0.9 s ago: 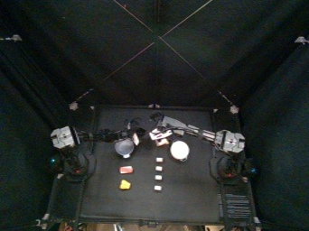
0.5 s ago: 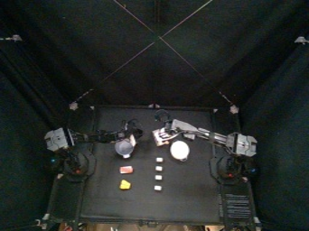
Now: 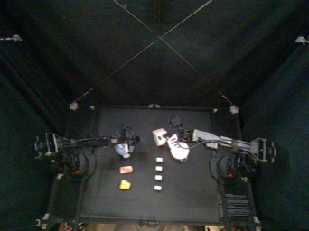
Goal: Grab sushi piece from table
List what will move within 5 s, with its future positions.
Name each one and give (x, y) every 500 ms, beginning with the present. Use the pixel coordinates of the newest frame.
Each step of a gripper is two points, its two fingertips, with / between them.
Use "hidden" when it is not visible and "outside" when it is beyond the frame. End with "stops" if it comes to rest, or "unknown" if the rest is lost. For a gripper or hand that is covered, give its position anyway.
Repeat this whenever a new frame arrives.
left gripper: (140, 140)/(140, 141) (144, 144)/(144, 145) (148, 151)/(148, 153) (151, 155)/(151, 157) (155, 158)/(155, 160) (160, 159)/(159, 161) (161, 156)/(159, 166) (160, 154)/(158, 167) stops
right gripper: (167, 140)/(169, 145) (172, 147)/(173, 152) (175, 162)/(175, 168) stops

